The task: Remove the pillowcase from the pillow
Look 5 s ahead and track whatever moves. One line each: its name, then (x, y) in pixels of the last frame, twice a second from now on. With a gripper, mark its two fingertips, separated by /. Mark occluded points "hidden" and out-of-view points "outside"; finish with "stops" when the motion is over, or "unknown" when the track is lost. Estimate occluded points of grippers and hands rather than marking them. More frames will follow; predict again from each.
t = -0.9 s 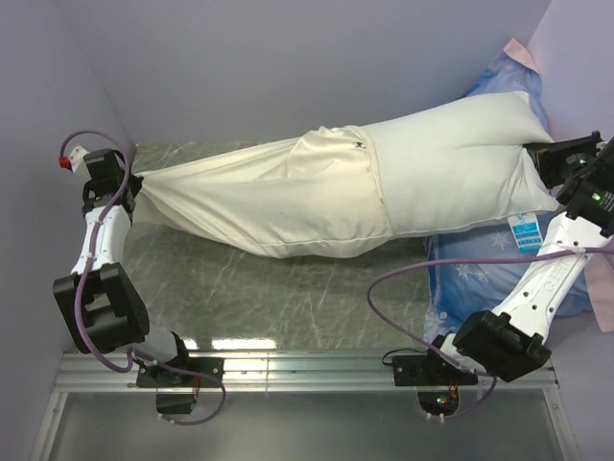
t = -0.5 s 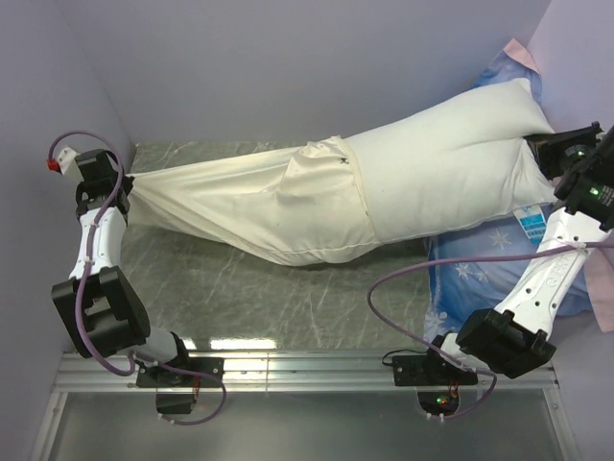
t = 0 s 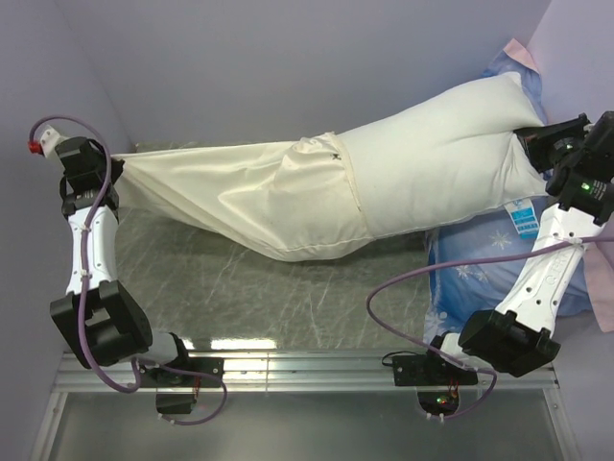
white pillow: (409, 170) (399, 169) (397, 169) (398, 169) (398, 169) (413, 169) (436, 171) (439, 168) (389, 173) (347, 181) (311, 193)
cream pillowcase: (264, 197) (274, 199) (266, 199) (266, 199) (266, 199) (262, 197) (248, 205) (238, 210) (231, 211) (197, 204) (160, 197)
robot's left gripper: (111, 162)/(112, 161) (190, 174)/(213, 161) (218, 220)/(241, 209) (214, 232)/(235, 212) (226, 227)/(228, 225) (176, 201)/(176, 201) (146, 197)/(146, 197) (147, 182)/(147, 182) (204, 215)/(205, 214) (228, 227)/(230, 225) (255, 233)/(255, 233)
robot's right gripper: (519, 131)/(519, 131) (484, 130)/(484, 130) (484, 129)/(484, 129) (484, 130)/(484, 130) (484, 130)/(484, 130) (503, 132)/(503, 132) (526, 123)/(526, 123) (515, 115)/(515, 115) (457, 143)/(457, 143) (408, 178)/(408, 178) (393, 205)/(393, 205)

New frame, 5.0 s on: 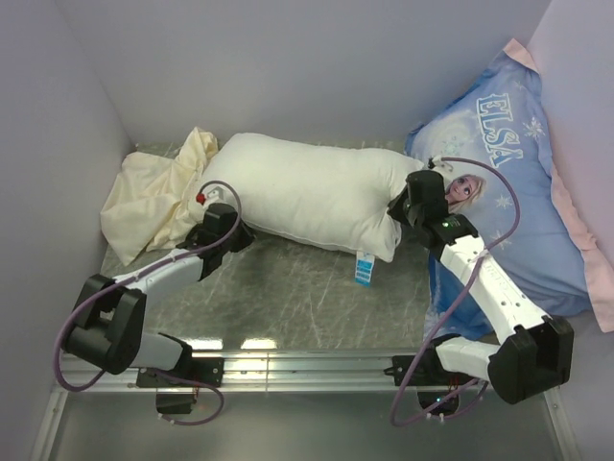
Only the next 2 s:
white pillow: (309, 194) (318, 199) stops
robot's left gripper: (255, 233)/(255, 233) (260, 230)/(264, 228) (256, 216)/(267, 212) (247, 203)/(263, 200) (240, 204)/(257, 202)
robot's right gripper: (393, 205)/(393, 205) (398, 210)/(410, 217) (394, 203)/(421, 218) (405, 197)/(434, 211) (406, 203)/(435, 217)

